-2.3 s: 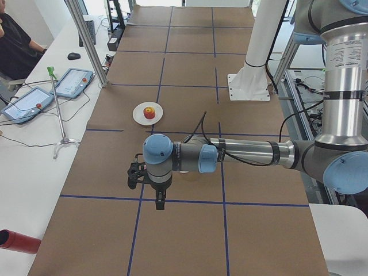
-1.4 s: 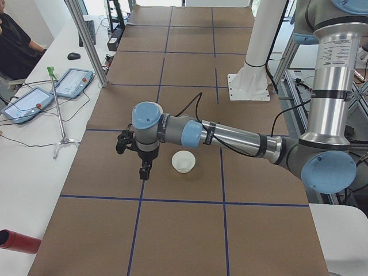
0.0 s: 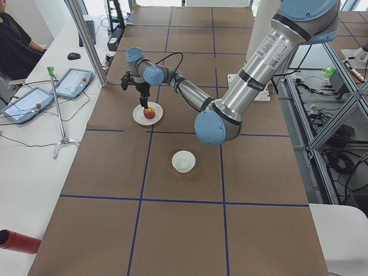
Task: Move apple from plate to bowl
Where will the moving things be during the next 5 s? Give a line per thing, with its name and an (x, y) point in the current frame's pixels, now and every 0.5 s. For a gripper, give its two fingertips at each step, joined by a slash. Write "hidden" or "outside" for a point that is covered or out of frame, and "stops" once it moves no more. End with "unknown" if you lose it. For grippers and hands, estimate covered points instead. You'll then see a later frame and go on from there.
red-yellow apple: (149, 113) (149, 113) (149, 113) (149, 113) (149, 113) (149, 112) (147, 104) (156, 114) (169, 132) (177, 146) (179, 151)
black robot gripper: (144, 108)/(145, 103) (145, 111)/(146, 106) (145, 115)/(147, 109) (145, 117)/(147, 112) (147, 118)/(148, 112) (148, 117)/(149, 112) (145, 109)/(146, 104) (154, 120)/(155, 114) (168, 139)/(169, 132) (177, 154)/(178, 146) (179, 158)/(180, 151)

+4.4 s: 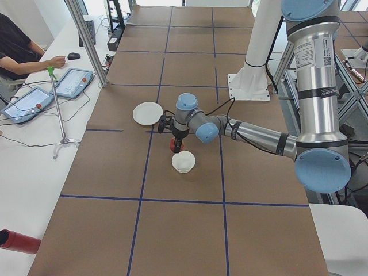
red-yellow apple: (177, 145) (179, 150) (181, 155) (182, 159) (180, 162) (179, 164) (179, 164) (179, 164) (179, 164) hidden hidden
black robot gripper: (177, 152)/(177, 145) (178, 157)/(179, 150) (180, 162)/(181, 154) (182, 164)/(182, 157) (182, 161)/(183, 153) (170, 152)/(171, 145) (143, 147)/(145, 140) (134, 178)/(136, 170) (134, 202)/(136, 193) (150, 211)/(152, 202) (163, 219)/(164, 209)

